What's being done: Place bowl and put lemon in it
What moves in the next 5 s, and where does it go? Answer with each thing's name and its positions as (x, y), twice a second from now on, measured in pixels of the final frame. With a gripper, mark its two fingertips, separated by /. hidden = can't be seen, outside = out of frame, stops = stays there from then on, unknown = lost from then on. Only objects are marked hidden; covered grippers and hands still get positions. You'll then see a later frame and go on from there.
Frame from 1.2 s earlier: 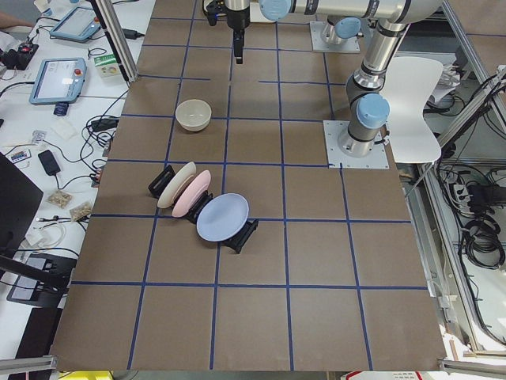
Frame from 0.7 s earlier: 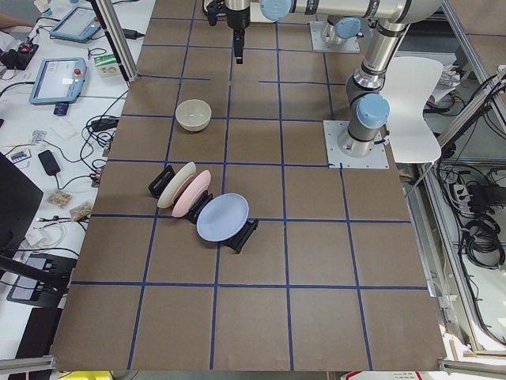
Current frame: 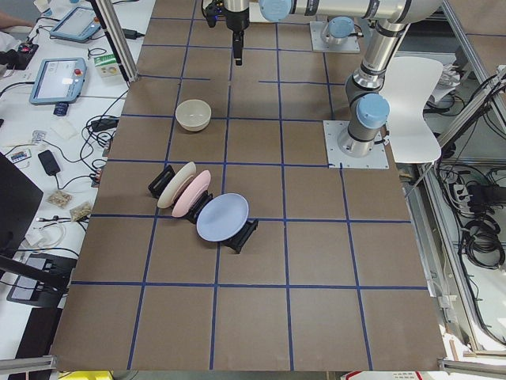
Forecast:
cream bowl: (193, 115) (193, 115) (193, 115) (193, 115) (193, 115) (196, 105) (201, 89) (206, 74) (212, 68) (219, 70) (225, 72)
yellow lemon: hidden hidden (221, 3) (221, 3) (221, 3) hidden hidden hidden hidden hidden (216, 28)
right gripper: (239, 66)/(238, 59) (220, 89)/(220, 82) (203, 112)/(203, 104) (197, 123)/(198, 113) (191, 134)/(193, 123) (193, 126)/(194, 117) (200, 108)/(201, 101) (207, 89)/(207, 85) (214, 83)/(214, 79) (220, 84)/(220, 80) (226, 85)/(226, 81)

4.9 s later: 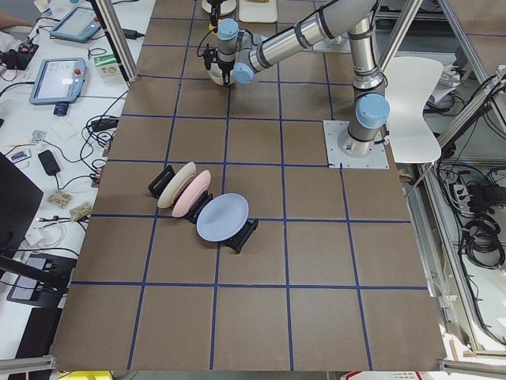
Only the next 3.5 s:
yellow lemon: (216, 27) (220, 37) (224, 47) (227, 56) (226, 66) (226, 73) stops
right gripper: (226, 85)/(226, 82) (223, 81)/(223, 76) (220, 77)/(220, 71) (219, 70)/(219, 64) (227, 55)/(227, 49) (233, 48)/(233, 42) (235, 55)/(235, 49) (238, 62)/(238, 56)
left gripper: (214, 31)/(215, 25) (218, 41)/(219, 35) (222, 51)/(223, 44) (225, 61)/(226, 54) (225, 71)/(226, 64) (225, 78)/(225, 70) outside outside

